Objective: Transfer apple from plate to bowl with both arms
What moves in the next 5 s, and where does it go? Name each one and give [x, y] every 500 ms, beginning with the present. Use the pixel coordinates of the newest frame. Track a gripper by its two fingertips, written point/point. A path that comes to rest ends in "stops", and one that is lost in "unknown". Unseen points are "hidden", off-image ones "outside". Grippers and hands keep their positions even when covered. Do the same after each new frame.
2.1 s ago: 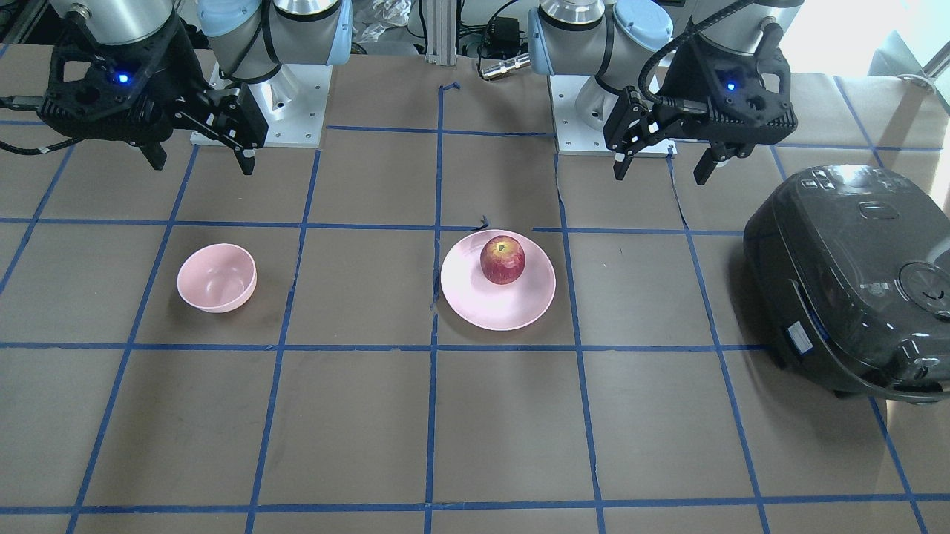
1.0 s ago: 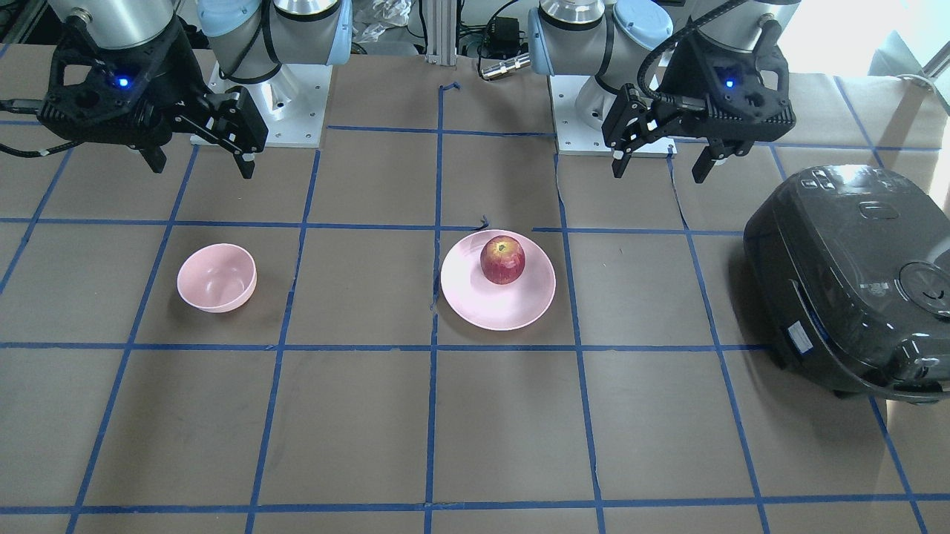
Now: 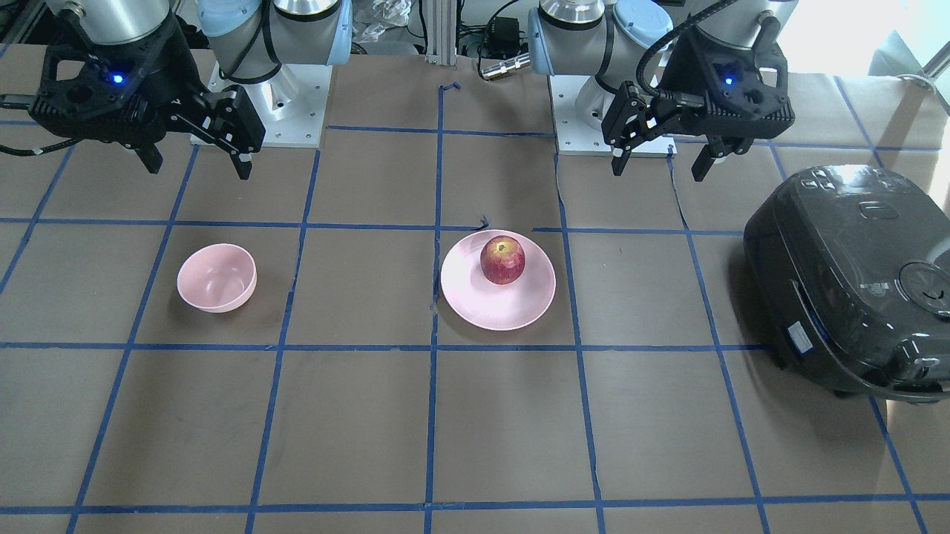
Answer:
robot's left gripper: [694, 176]/[620, 173] [693, 176]/[619, 172] [694, 176]/[620, 173] [694, 176]/[620, 173] [695, 175]/[621, 172] [696, 177]/[622, 174] [657, 225]/[590, 224] [576, 255]/[519, 264] [542, 261]/[491, 272] [529, 264]/[480, 274] [527, 267]/[479, 276]
robot's right gripper: [244, 174]/[162, 169] [238, 178]/[157, 173] [234, 178]/[153, 172] [216, 189]/[136, 186] [167, 216]/[96, 218] [184, 242]/[122, 248] [195, 269]/[140, 273] [215, 273]/[167, 277] [218, 274]/[182, 276] [198, 278]/[194, 278] [203, 276]/[199, 276]

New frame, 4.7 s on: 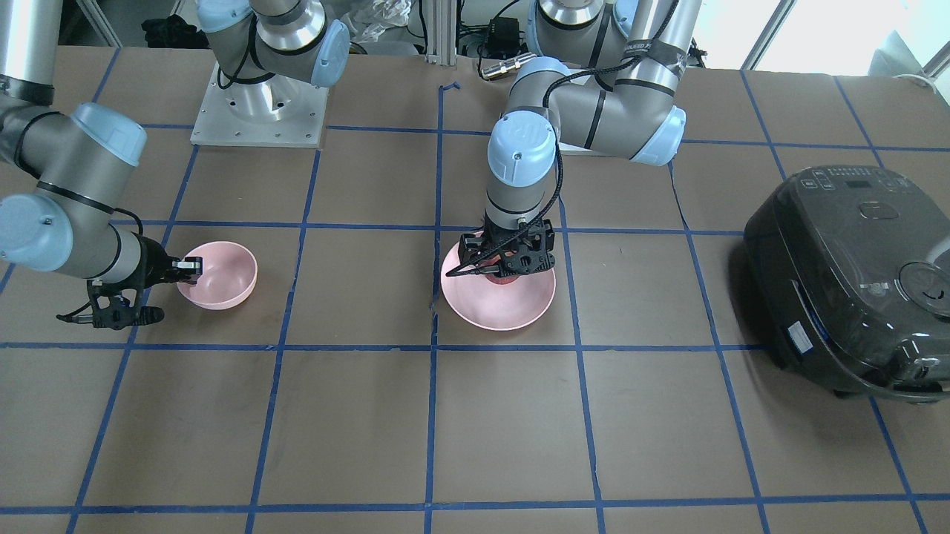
red apple: [502, 260] [502, 260] [507, 263] [512, 268] [511, 269] [475, 264] [425, 268] [369, 279] [364, 283] [359, 287] [356, 289]
small pink bowl: [217, 274] [244, 274] [286, 279] [330, 284] [355, 286] stops
robot's left gripper: [528, 265]/[479, 275] [527, 268]/[479, 276] [522, 271]/[482, 276] [533, 279]/[490, 286] [534, 277]/[486, 285] [506, 267]/[458, 280] [440, 268]/[396, 285] [387, 279]/[346, 300] [376, 277]/[335, 297] [377, 278]/[334, 297] [383, 273]/[331, 292]
robot's right gripper: [194, 279]/[190, 279] [219, 276]/[215, 276] [298, 271]/[295, 271] [335, 276]/[332, 276] [332, 285]/[318, 284] [308, 281]/[255, 276] [223, 260]/[166, 251] [187, 267]/[128, 262] [165, 272]/[102, 263] [154, 270]/[90, 258] [150, 267]/[86, 251]

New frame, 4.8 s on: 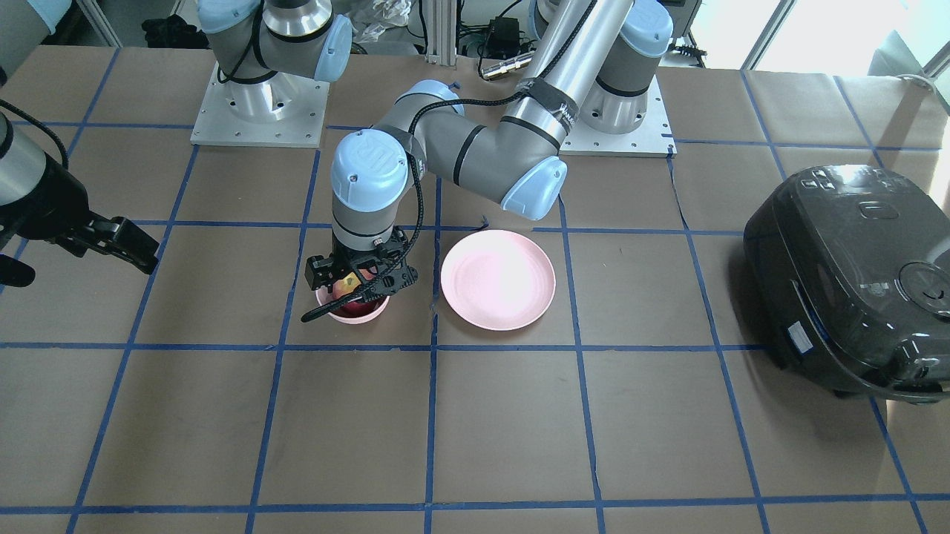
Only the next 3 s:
robot's left gripper: [380, 275]/[329, 296] [401, 246]/[343, 263] [477, 156]/[408, 157] [646, 160]/[572, 158] [704, 195]/[625, 194] [689, 198]/[613, 197] [686, 196]/[610, 195]
robot's right gripper: [152, 268]/[88, 252] [153, 261]/[88, 245] [211, 217]/[135, 209] [245, 186]/[169, 183] [261, 187]/[187, 183] [260, 182]/[187, 178] [259, 176]/[186, 171]

